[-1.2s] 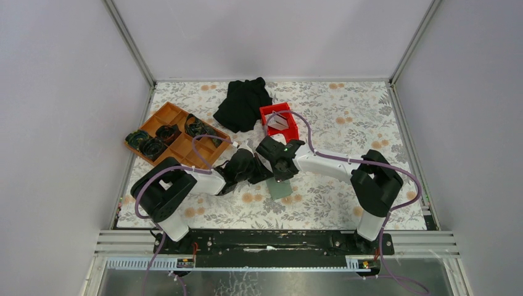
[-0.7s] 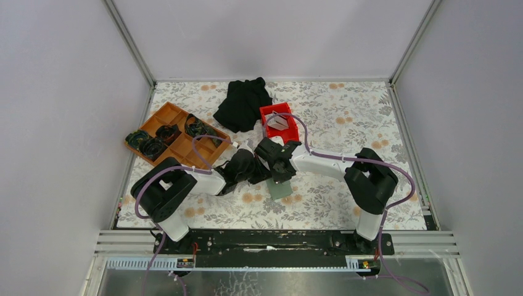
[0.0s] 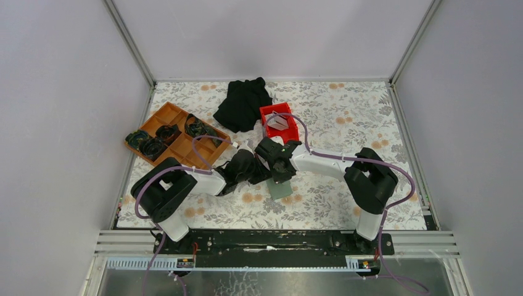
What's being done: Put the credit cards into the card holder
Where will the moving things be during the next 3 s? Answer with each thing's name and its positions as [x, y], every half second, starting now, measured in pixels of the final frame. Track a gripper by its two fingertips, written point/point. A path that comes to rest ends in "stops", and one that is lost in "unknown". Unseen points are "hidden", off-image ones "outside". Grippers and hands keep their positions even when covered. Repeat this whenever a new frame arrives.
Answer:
robot's left gripper: [273, 174]/[273, 174] [273, 174]/[273, 174] [274, 174]/[274, 174] [274, 174]/[274, 174] [264, 171]/[273, 168] [239, 150]/[253, 145] [203, 156]/[225, 147]
robot's right gripper: [282, 180]/[282, 180] [281, 180]/[281, 180] [280, 181]/[280, 181] [279, 183]/[279, 183] [275, 178]/[283, 175] [288, 154]/[308, 150] [311, 147]/[336, 147]

